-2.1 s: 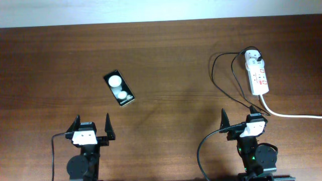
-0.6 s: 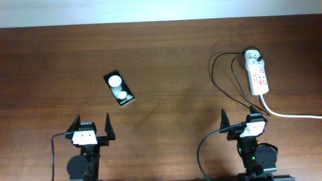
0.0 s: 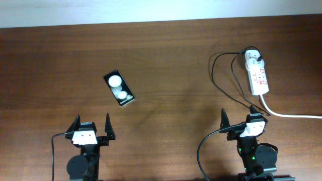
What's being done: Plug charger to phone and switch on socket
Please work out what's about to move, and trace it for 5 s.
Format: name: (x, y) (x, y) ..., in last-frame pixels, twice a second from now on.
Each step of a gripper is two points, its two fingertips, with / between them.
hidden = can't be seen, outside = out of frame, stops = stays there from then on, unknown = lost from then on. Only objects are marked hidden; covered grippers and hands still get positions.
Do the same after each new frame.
robot's left gripper: (80, 116)/(107, 114) (80, 116)/(107, 114) (78, 115)/(106, 113) (65, 109)/(97, 106) (63, 88)/(95, 86) (77, 78)/(106, 77) (85, 85)/(112, 79) (92, 89)/(115, 76) (109, 88)/(128, 75) (108, 92)/(127, 80) (106, 90)/(125, 79)

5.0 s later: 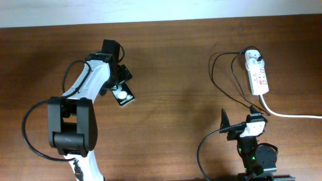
black smartphone: (119, 88) (119, 88) (119, 88) (119, 88) (120, 89) (121, 88) (112, 86) (109, 88) (125, 97) (141, 106) (148, 109)
robot's left gripper: (106, 90)/(125, 79) (107, 90)/(125, 78) (109, 94)/(127, 83) (111, 93)/(128, 83) (112, 93)/(127, 85) (115, 95)/(129, 88) (106, 79)/(123, 71) (78, 98)/(99, 88) (91, 128)/(109, 117) (135, 114)/(146, 103) (142, 113)/(150, 101)

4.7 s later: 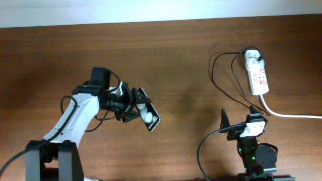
black smartphone: (147, 110) (148, 109) (152, 108) (154, 107) (154, 107) (154, 107) (154, 107) (154, 107) (154, 107) (153, 107) (151, 107)
robot's left gripper: (142, 114)/(150, 102) (144, 113)/(151, 100) (150, 112)/(155, 98) (150, 112)/(155, 98) (150, 112)/(155, 98) (150, 112)/(155, 98) (151, 112)/(155, 98) (151, 112)/(155, 98) (151, 112)/(155, 97) (150, 112)/(154, 97) (146, 112)/(151, 93)
robot's right gripper: (223, 110)/(250, 107) (223, 110)/(250, 107) (223, 110)/(249, 107) (205, 121)/(219, 113) (197, 136)/(201, 130) (198, 133)/(206, 125) (185, 117)/(201, 108) (150, 120)/(169, 112) (148, 113)/(159, 110) (153, 113)/(156, 112) (154, 113)/(154, 113)

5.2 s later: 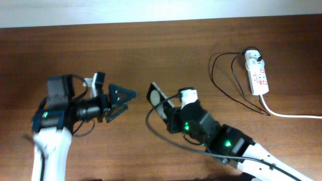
black smartphone: (162, 103) (163, 103) (159, 105) (144, 112) (140, 112) (138, 110) (137, 109) (143, 101) (150, 100) (149, 103) (149, 104)
robot's left gripper: (129, 106)/(135, 93) (104, 135)/(119, 123) (131, 126)/(127, 106) (136, 117)/(129, 96) (134, 107)/(130, 95) (140, 106)/(139, 103) (139, 104)/(138, 103) (144, 97)/(144, 97) (154, 96)/(154, 95) (154, 100)/(154, 100) (154, 101)/(154, 100)
robot's right gripper: (166, 109)/(167, 109) (169, 108)/(170, 108) (167, 108)/(167, 109) (148, 116)/(148, 116) (146, 115)/(146, 115) (144, 114)/(144, 115) (142, 111)/(144, 117) (145, 115)/(150, 124) (168, 135)/(174, 137) (205, 136)/(216, 140) (199, 134)/(224, 141)

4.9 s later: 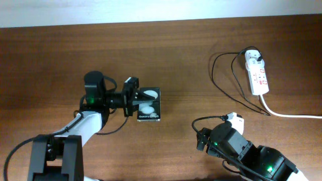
black charger cable: (235, 80) (235, 80) (235, 80) (235, 80) (235, 80) (235, 80) (235, 81) (234, 83) (228, 90) (226, 89) (228, 91)
robot's right gripper: (199, 134)/(224, 141) (201, 137)/(226, 144) (203, 136)/(228, 143) (202, 93)/(229, 106) (209, 55)/(230, 65) (206, 63)/(220, 68) (210, 60)/(222, 65) (209, 69)/(209, 69) (169, 90)/(186, 90) (191, 62)/(210, 68) (200, 68)/(201, 69)

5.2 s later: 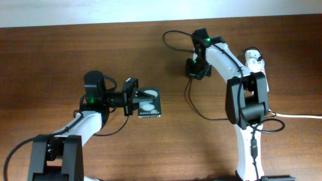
black smartphone: (149, 103) (149, 102) (150, 99) (150, 96) (143, 89) (140, 88) (139, 88) (138, 88) stops
black charger cable: (229, 92) (227, 93) (224, 99) (221, 104) (209, 108) (204, 110) (203, 110) stops
robot's left gripper: (154, 99)/(154, 99) (154, 99)/(154, 99) (154, 99)/(154, 98) (154, 92)/(154, 92) (144, 83)/(144, 83) (144, 84)/(144, 84) (145, 85)/(144, 85) (141, 84)/(141, 84) stops
robot's right gripper: (191, 77)/(192, 77) (185, 79)/(193, 78) (189, 84)/(190, 84) (174, 104)/(174, 104) (155, 124)/(155, 124) (149, 125)/(149, 125) (147, 124)/(147, 124) (148, 124)/(148, 124) (146, 123)/(146, 123) stops

